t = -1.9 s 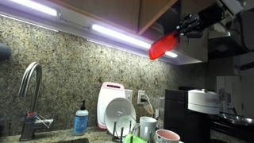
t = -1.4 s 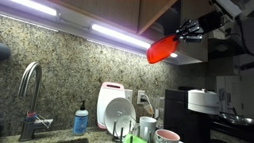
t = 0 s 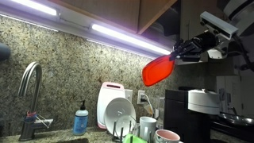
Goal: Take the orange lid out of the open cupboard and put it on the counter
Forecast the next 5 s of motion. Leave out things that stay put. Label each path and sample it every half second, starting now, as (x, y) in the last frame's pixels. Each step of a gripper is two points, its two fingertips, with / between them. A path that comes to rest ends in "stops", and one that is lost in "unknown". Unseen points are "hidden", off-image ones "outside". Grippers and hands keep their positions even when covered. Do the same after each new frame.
orange plastic lid: (158, 70) (155, 69) (152, 69) (150, 72) (151, 82) (152, 95) (157, 106) (159, 111) (161, 114) (162, 117) (162, 122)
gripper: (170, 60)/(168, 58) (170, 61)/(168, 59) (167, 58)/(165, 56) (165, 61)/(163, 59) (164, 70)/(162, 68) (165, 82)/(163, 79) (170, 92)/(167, 89) (172, 98)/(168, 95) (172, 98)/(168, 95) (173, 101)/(169, 98) (172, 106)/(168, 103)

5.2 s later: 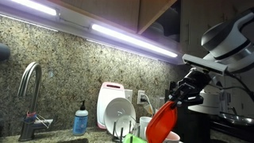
orange plastic lid: (162, 124) (160, 128) (156, 132) (150, 139) (145, 141) stops
gripper: (171, 108)/(168, 105) (170, 114)/(167, 112) (167, 115)/(164, 113) (172, 119)/(160, 110) (176, 119)/(158, 105) (169, 106)/(152, 93) (166, 92)/(151, 78) (172, 88)/(160, 75) (178, 84)/(167, 69) stops

